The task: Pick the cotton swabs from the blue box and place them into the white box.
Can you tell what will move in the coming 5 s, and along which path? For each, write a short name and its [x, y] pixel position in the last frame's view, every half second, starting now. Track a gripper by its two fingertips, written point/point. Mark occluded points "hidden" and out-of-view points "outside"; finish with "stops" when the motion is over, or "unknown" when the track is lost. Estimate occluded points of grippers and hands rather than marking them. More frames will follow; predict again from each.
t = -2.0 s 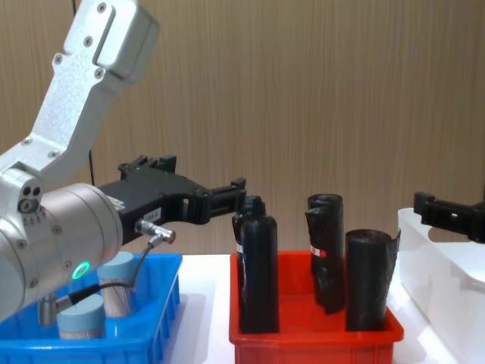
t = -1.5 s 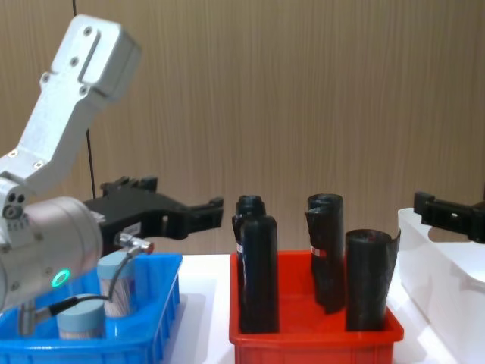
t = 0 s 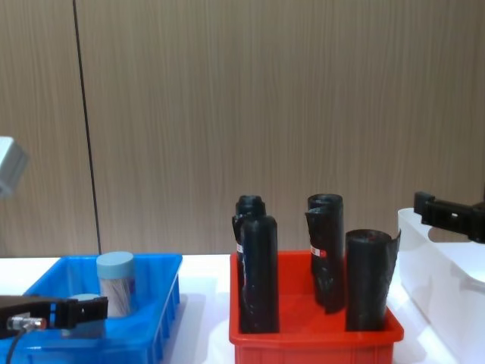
cotton swab jar with blue lid: [82, 330] [82, 330] [80, 330] [79, 318] [95, 279] [129, 236] [166, 219] [201, 222] [236, 224] [260, 227] [265, 229]
left gripper: [105, 307]/[61, 301] [105, 312]/[62, 305] [103, 317]/[67, 308] [101, 307]/[73, 298] [115, 269]/[87, 257] [146, 224]/[119, 211] [178, 205]/[153, 191] [207, 206]/[185, 191] [236, 207]/[217, 192] [257, 209]/[239, 193] [261, 211]/[244, 195]

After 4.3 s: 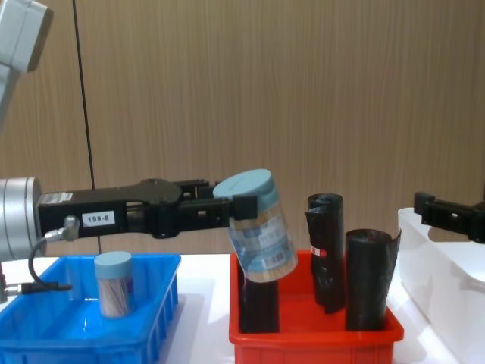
cotton swab jar with blue lid: [257, 226] [264, 229] [266, 230] [267, 231] [267, 231] [266, 231] [266, 231] [262, 233] [256, 234] [267, 228] [336, 206]
left gripper: [254, 207]/[236, 192] [260, 210]/[243, 194] [262, 212]/[245, 195] [263, 212]/[246, 196] [263, 212]/[246, 196] [263, 212]/[246, 196] [263, 212]/[246, 196] [263, 212]/[246, 196] [264, 213]/[244, 194] [264, 216]/[241, 192] [264, 216]/[240, 191]
right gripper: [418, 202]/[483, 190] [415, 204]/[482, 190] [399, 213]/[463, 193] [368, 239]/[422, 208] [326, 265]/[370, 223] [294, 269]/[340, 226] [263, 273]/[309, 229] [241, 270]/[280, 231] [235, 267]/[266, 234] [246, 260]/[274, 228] [314, 236]/[346, 207]

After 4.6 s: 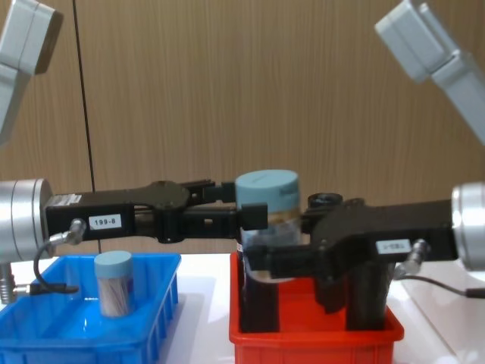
cotton swab jar with blue lid: [270, 226] [353, 201] [421, 185] [466, 183] hidden hidden hidden hidden hidden hidden hidden
left gripper: [264, 216]/[240, 191] [264, 216]/[240, 191] [264, 216]/[240, 191] [264, 216]/[240, 191] [264, 216]/[240, 191] [264, 217]/[240, 192] [270, 220]/[239, 195] [279, 224]/[238, 199] [279, 223]/[230, 197] [275, 218]/[220, 192] [264, 206]/[202, 181]
right gripper: [249, 258]/[277, 226] [330, 231]/[363, 202] [401, 213]/[431, 187] [458, 208]/[469, 186] outside outside outside [445, 231]/[483, 221] [432, 218]/[483, 207] [419, 205]/[483, 192] [418, 202]/[483, 190]

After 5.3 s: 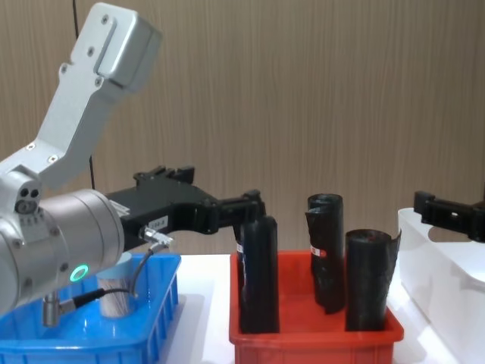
black garbage bag roll: [368, 297] [368, 297] [368, 297] [368, 297] [368, 297] [368, 297] [367, 286] [366, 273] [375, 233] [398, 152] [455, 139]
left gripper: [256, 199]/[190, 174] [243, 187]/[173, 163] stops
right gripper: [418, 202]/[483, 190] [418, 202]/[483, 190] [416, 205]/[483, 192] [396, 232]/[461, 217] [367, 258]/[427, 240] [351, 270]/[396, 247] [346, 261]/[384, 239] [344, 245]/[377, 227] [352, 202]/[382, 188] [377, 118]/[406, 107] [433, 106]/[465, 96]

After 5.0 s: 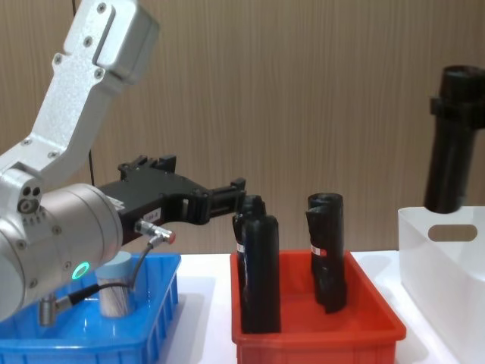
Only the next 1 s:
black garbage bag roll: [455, 139] [474, 185] [483, 227]
right gripper: [433, 106]/[465, 96] [457, 152]/[479, 142] [468, 186]/[483, 174]

